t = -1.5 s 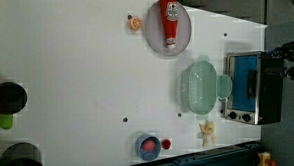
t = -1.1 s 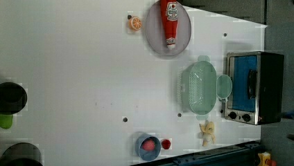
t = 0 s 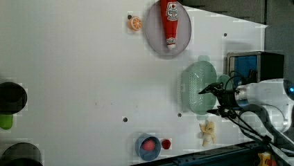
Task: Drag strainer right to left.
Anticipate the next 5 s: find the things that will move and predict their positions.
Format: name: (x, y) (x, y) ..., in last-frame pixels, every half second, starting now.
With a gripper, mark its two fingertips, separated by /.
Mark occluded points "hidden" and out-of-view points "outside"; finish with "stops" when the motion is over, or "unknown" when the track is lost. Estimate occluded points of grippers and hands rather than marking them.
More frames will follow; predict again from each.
green strainer: (199, 88) (199, 88) (194, 90) (187, 91) (173, 94) (160, 90) (145, 90) (130, 92) (121, 92) (118, 94) (116, 94)
black robot gripper: (198, 94)/(207, 111) (191, 79)/(194, 97) (180, 82)/(182, 101) (171, 83)/(173, 103) (156, 86)/(159, 105) (144, 81)/(147, 104) (128, 82)/(130, 105) (110, 83)/(112, 106) (103, 83)/(105, 106) (103, 86)/(106, 109) (119, 81)/(124, 105)

